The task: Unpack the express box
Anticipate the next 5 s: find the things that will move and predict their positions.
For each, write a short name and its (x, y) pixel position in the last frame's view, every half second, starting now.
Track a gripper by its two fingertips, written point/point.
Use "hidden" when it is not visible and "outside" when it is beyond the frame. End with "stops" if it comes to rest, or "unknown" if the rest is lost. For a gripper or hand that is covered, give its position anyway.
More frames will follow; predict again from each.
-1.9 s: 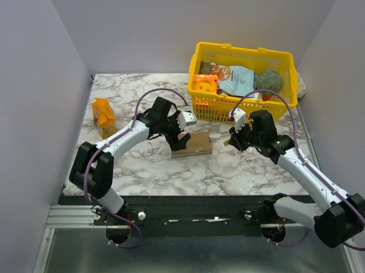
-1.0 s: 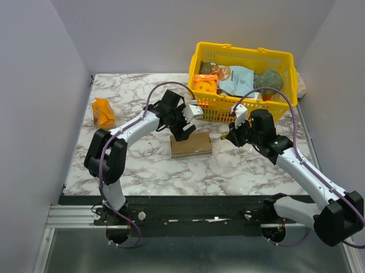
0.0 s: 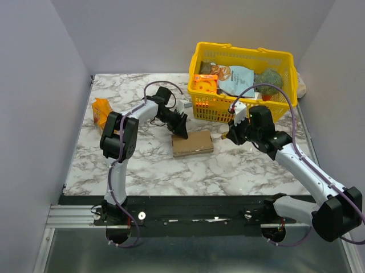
brown cardboard box: (193, 143) (193, 147) (186, 136) stops
yellow utility knife: (228, 135) (228, 135) (228, 133) (226, 131) (225, 126) (223, 121) hidden hidden hidden hidden hidden
robot's left gripper: (185, 135)/(187, 137) (185, 138)/(186, 138) (177, 138)/(178, 138) (174, 135)/(179, 135) (162, 116)/(172, 123) (179, 126)/(188, 138) (179, 127)/(189, 137) (179, 130)/(188, 138) (180, 132)/(190, 138) stops
robot's right gripper: (228, 135)/(229, 133) (227, 135)/(229, 134) (227, 133)/(228, 131) (224, 131)/(226, 130) (224, 126)/(225, 125) (223, 122)/(224, 121) (211, 117)/(212, 116) stops

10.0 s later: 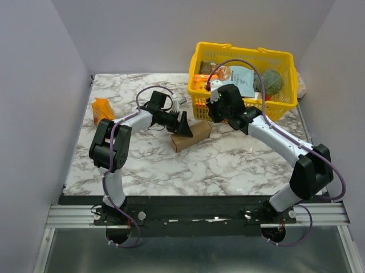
robot's right gripper: (210, 114)/(212, 113) (210, 116)/(211, 115) (210, 116)/(212, 115) (211, 114)/(213, 113) (210, 115)/(212, 114) (210, 115)/(212, 114) (210, 115)/(212, 114) (210, 118)/(212, 117) (213, 123)/(215, 122) (215, 112)/(217, 111) (199, 114)/(201, 112)

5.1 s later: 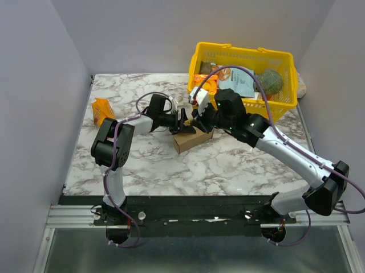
yellow utility knife: (192, 122) (182, 137) (181, 143) (185, 145) hidden hidden hidden hidden hidden hidden hidden
robot's right gripper: (191, 121)/(193, 120) (181, 136)/(182, 134) (179, 143)/(180, 142) (184, 145)/(185, 143) (185, 147)/(186, 145) (185, 146)/(186, 144) (185, 146)/(185, 144) (182, 142)/(183, 140) stops

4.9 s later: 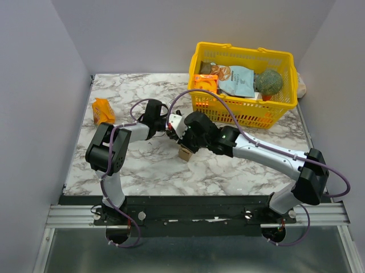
brown cardboard box: (191, 142) (191, 142) (191, 142) (191, 142) (191, 142) (191, 141) (192, 139) (184, 143) stops
yellow utility knife: hidden hidden hidden hidden hidden hidden hidden hidden (190, 106) (211, 141) (204, 140)
robot's left gripper: (187, 136)/(194, 132) (187, 136)/(194, 132) (187, 136)/(194, 132) (187, 136)/(194, 132) (187, 135)/(194, 131) (174, 121)/(179, 120) (180, 146)/(182, 147) (175, 155)/(181, 162) (168, 133)/(177, 145) (163, 115)/(175, 119) (162, 136)/(173, 137)
robot's right gripper: (182, 144)/(183, 143) (180, 142)/(181, 141) (181, 144)/(182, 142) (182, 145)/(183, 143) (183, 144)/(184, 142) (217, 137)/(218, 136) (205, 122)/(207, 121) (179, 123)/(180, 121) (190, 105)/(192, 104) (217, 144)/(218, 143) (200, 139)/(201, 137)

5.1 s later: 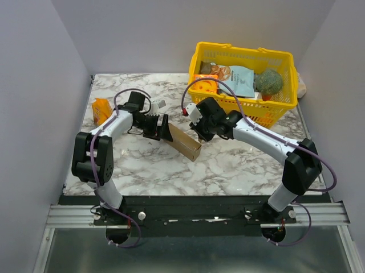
brown cardboard box: (182, 142) (182, 142) (181, 142) (180, 143) (180, 145) (179, 147) (179, 147) (180, 148) stops
yellow utility knife: (201, 138) (206, 140) (209, 147) (202, 144) (205, 135) (209, 123) (207, 121) (204, 124) (202, 128) (201, 130) (200, 132)
robot's left gripper: (161, 139)/(172, 140) (157, 130)/(169, 134) (162, 123)/(173, 124) (163, 135)/(174, 135) (160, 153)/(171, 153) (163, 120)/(172, 126) (181, 134)/(189, 140) (182, 144)/(190, 145) stops
robot's right gripper: (200, 137)/(201, 135) (208, 136)/(209, 134) (207, 149)/(208, 148) (202, 145)/(203, 143) (201, 137)/(202, 136) (209, 122)/(210, 121) (208, 118)/(209, 117) (203, 128)/(204, 127) (202, 126)/(204, 125) (201, 128)/(203, 127) (201, 131)/(202, 130)

